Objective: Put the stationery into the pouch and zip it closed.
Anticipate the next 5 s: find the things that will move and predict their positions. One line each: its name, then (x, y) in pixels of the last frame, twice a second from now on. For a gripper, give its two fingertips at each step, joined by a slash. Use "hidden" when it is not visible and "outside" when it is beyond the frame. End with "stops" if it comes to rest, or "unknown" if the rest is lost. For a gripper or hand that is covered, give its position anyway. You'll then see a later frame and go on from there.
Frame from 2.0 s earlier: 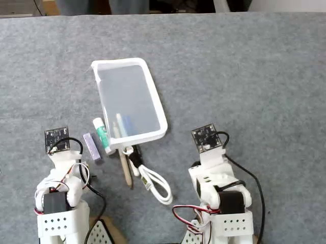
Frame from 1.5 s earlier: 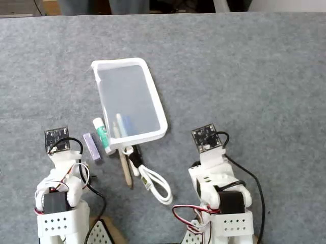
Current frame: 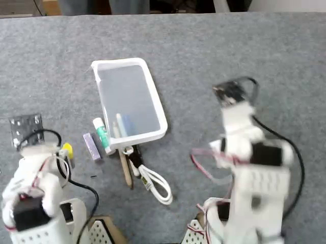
white cable loop zipper pull: (152, 180) (152, 180) (152, 180) (152, 180) (151, 182) (151, 183) (151, 184) (151, 182) (152, 172) (147, 155) (136, 141)
left gripper: (53, 155)/(68, 146) (54, 155)/(69, 148) (55, 154)/(70, 149) (55, 154)/(71, 150) (55, 154)/(71, 150) (55, 154)/(71, 150) (55, 154)/(71, 150) (55, 154)/(71, 150) (55, 154)/(71, 150) (54, 152)/(76, 147) (55, 142)/(85, 134)
right gripper: (218, 143)/(225, 140) (192, 152)/(201, 146) (166, 161)/(177, 152) (141, 170)/(153, 158) (142, 182)/(156, 166) (143, 182)/(156, 167) (144, 183)/(155, 172) (144, 181)/(152, 174) (148, 174)/(153, 169) (146, 158)/(150, 153) (136, 143)/(140, 138)

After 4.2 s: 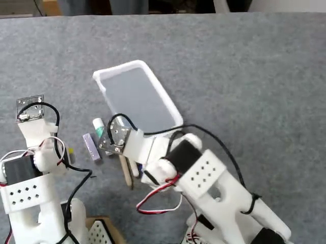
translucent white zip pouch: (138, 104) (134, 100) (134, 98) (134, 98) (133, 96) (135, 95) (133, 98) (131, 107) (128, 116) (130, 116) (131, 117)
white cable loop zipper pull: (153, 165) (143, 147) (131, 137) (131, 137) (131, 137) (131, 137) (132, 137) (141, 136) (150, 135) (169, 128) (189, 123)
left gripper: (55, 154)/(71, 150) (54, 151)/(79, 145) (56, 136)/(89, 126) (69, 127)/(100, 117) (74, 124)/(104, 117) (93, 123)/(110, 123) (96, 120)/(104, 120) (89, 123)/(96, 123) (83, 126)/(89, 125) (87, 127)/(92, 126) (89, 127)/(94, 127)
right gripper: (151, 170)/(155, 165) (143, 150)/(147, 145) (131, 138)/(135, 133) (131, 138)/(135, 133) (131, 138)/(135, 133) (131, 139)/(135, 134) (133, 137)/(138, 132) (147, 135)/(152, 129) (160, 132)/(165, 127) (186, 126)/(191, 121) (210, 120)/(215, 115)

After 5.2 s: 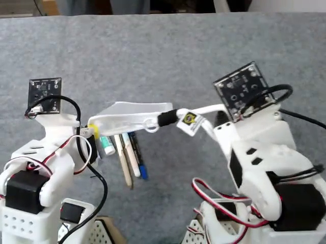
translucent white zip pouch: (131, 117) (134, 118) (135, 119) (135, 119) (133, 122) (132, 121) (132, 114) (133, 107) stops
white cable loop zipper pull: (198, 121) (215, 124) (228, 124) (225, 124) (198, 145) (176, 163) (177, 151) (188, 130) (156, 141) (157, 145) (164, 142)
left gripper: (89, 127)/(94, 127) (90, 127)/(95, 127) (90, 127)/(95, 127) (89, 127)/(94, 127) (89, 126)/(94, 126) (90, 123)/(95, 123) (92, 117)/(97, 117) (94, 111)/(100, 111) stops
right gripper: (218, 118)/(223, 113) (239, 120)/(245, 116) (253, 121)/(259, 118) (249, 121)/(255, 117) (202, 143)/(207, 137) (168, 170)/(173, 164) (157, 177)/(172, 155) (167, 177)/(207, 123) (177, 153)/(228, 109) (165, 130)/(205, 88) (157, 124)/(184, 85)

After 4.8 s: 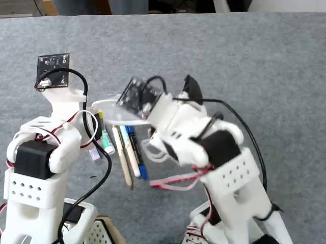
translucent white zip pouch: (133, 110) (133, 109) (130, 109) (129, 109) (129, 108) (128, 106) (126, 107) (123, 105) (122, 106) (123, 114) (101, 111)
white cable loop zipper pull: (158, 145) (173, 138) (180, 139) (181, 140) (181, 136) (182, 136) (181, 135) (180, 132) (182, 131) (181, 122) (143, 123)
left gripper: (95, 110)/(101, 110) (95, 110)/(101, 110) (92, 110)/(98, 110) (91, 109)/(100, 109) (89, 109)/(107, 108) (98, 106)/(110, 105) (95, 106)/(103, 106) (93, 106)/(99, 106) (86, 107)/(92, 107) (85, 114)/(91, 114) (61, 116)/(67, 115)
right gripper: (154, 127)/(188, 76) (161, 120)/(178, 98) (164, 116)/(171, 107) (164, 115)/(170, 108) (165, 114)/(171, 107) (165, 114)/(171, 107) (163, 114)/(170, 106) (162, 114)/(178, 97) (165, 114)/(191, 89) (166, 107)/(202, 73) (183, 118)/(256, 71)

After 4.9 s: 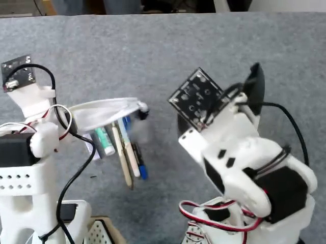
translucent white zip pouch: (104, 113) (87, 102) (67, 108) (48, 115) stops
white cable loop zipper pull: (141, 127) (153, 109) (125, 113) (96, 118) (96, 108) (94, 100) (95, 94) (98, 94) (96, 103) (92, 116) (93, 113)
blue and black marker: (136, 147) (136, 147) (136, 147) (136, 147) (136, 147) (136, 147) (139, 146) (145, 148) (150, 152) (151, 154) (148, 150)
pastel blue and pink pen: (128, 145) (128, 145) (128, 145) (128, 145) (128, 145) (129, 143) (133, 140) (137, 142) (139, 147) (138, 149) (136, 149)
left gripper: (65, 117)/(70, 115) (46, 113)/(51, 111) (32, 124)/(36, 122) (17, 135)/(21, 132) stops
right gripper: (180, 114)/(257, 64) (194, 134)/(253, 103) (166, 137)/(209, 113) (139, 140)/(164, 122) (124, 139)/(146, 124) (117, 137)/(137, 124) (121, 134)/(137, 124) (126, 135)/(138, 127) (133, 138)/(144, 130) (134, 140)/(147, 130) (130, 139)/(140, 131)

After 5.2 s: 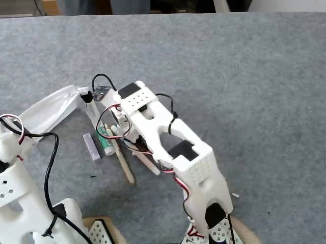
translucent white zip pouch: (47, 113) (47, 113) (52, 112) (77, 104) (98, 107) (104, 114) stops
white cable loop zipper pull: (93, 111) (93, 111) (98, 114) (126, 112) (140, 120) (141, 123) stops
blue and black marker: (146, 148) (146, 147) (154, 135) (166, 108) (176, 89) (125, 86) (99, 86) (89, 90) (87, 95) (87, 94) (98, 114)
left gripper: (17, 135)/(21, 132) (17, 135)/(21, 132) (21, 132)/(26, 129) (41, 114)/(46, 112) (59, 114)/(64, 112) (65, 120)/(70, 118) stops
right gripper: (130, 137)/(138, 131) (130, 136)/(135, 132) (138, 122)/(144, 117) (150, 93)/(156, 88) (159, 75)/(168, 69) (103, 69)/(113, 57) (76, 70)/(88, 58) (68, 77)/(80, 66) (68, 83)/(79, 72) (69, 81)/(79, 69) (71, 78)/(91, 55)

